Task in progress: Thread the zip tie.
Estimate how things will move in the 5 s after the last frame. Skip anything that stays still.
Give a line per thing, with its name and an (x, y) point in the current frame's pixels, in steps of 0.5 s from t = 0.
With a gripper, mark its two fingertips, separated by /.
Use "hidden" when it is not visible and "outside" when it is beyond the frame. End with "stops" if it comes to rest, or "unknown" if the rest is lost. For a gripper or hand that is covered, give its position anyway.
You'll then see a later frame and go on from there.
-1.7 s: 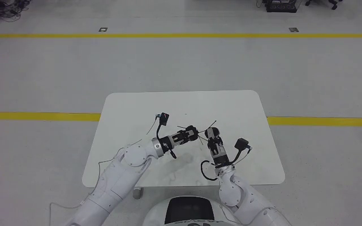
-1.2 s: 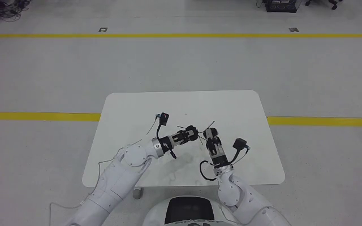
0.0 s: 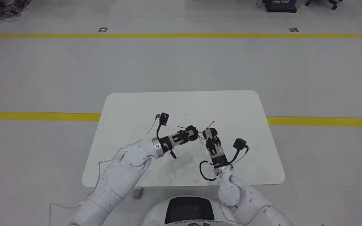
black zip tie: (207, 128) (207, 127) (209, 126) (210, 126) (211, 127) (212, 128) (212, 130) (211, 132) (210, 134) stops
black zip tie: (189, 129) (189, 129) (189, 129) (189, 128) (188, 129) (187, 131) (188, 133) (189, 135) stops
robot's left gripper: (197, 131)/(197, 130) (197, 131)/(197, 130) (197, 130)/(197, 130) (197, 132)/(197, 132) (198, 129)/(198, 129) (196, 134)/(196, 134) (195, 133)/(195, 133) (198, 141)/(198, 141) stops

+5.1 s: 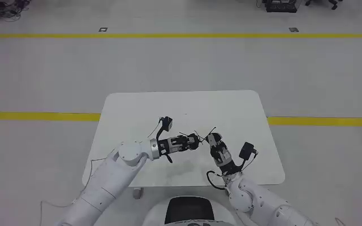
robot's right gripper: (209, 134)/(209, 133) (209, 133)/(209, 133) (208, 134)/(208, 134) (207, 137)/(207, 136) (207, 136)/(207, 136) (206, 138)/(206, 138) (205, 139)/(205, 139) (205, 140)/(208, 138) (202, 150)/(215, 139) (198, 150)/(207, 142) (205, 137)/(210, 140)

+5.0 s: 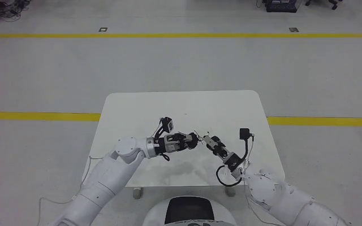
black zip tie: (205, 137) (202, 133) (202, 132) (202, 131) (203, 130) (204, 124) (204, 122) stops
black zip tie: (189, 136) (189, 134) (189, 133) (190, 133) (191, 132) (193, 128) stops
robot's left gripper: (198, 138)/(198, 138) (196, 135)/(196, 135) (195, 136)/(195, 136) (197, 135)/(197, 135) (198, 132)/(198, 132) (199, 125)/(199, 124) stops
robot's right gripper: (205, 137)/(210, 140) (206, 140)/(209, 144) (222, 138)/(214, 148) (227, 134)/(210, 150) (225, 133)/(206, 150) (228, 124)/(203, 142) (214, 125)/(200, 136) (210, 126)/(201, 133) (207, 127)/(202, 131) stops

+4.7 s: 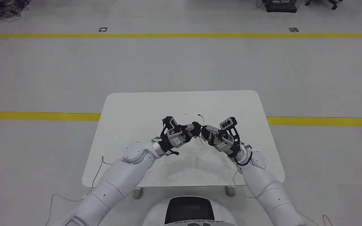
robot's right gripper: (206, 126)/(202, 129) (204, 126)/(202, 127) (205, 126)/(205, 126) (209, 125)/(209, 125) (211, 124)/(211, 124) (213, 124)/(212, 124) (213, 125)/(212, 125) (207, 128)/(207, 128) (204, 131)/(204, 131) (202, 133)/(202, 133) (200, 134)/(200, 134)

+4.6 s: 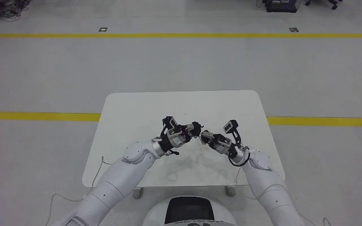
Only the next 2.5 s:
robot's right gripper: (201, 133)/(201, 133) (200, 135)/(200, 135) (199, 136)/(199, 136) (204, 135)/(204, 135) (218, 125)/(210, 135) (243, 124)/(227, 136)

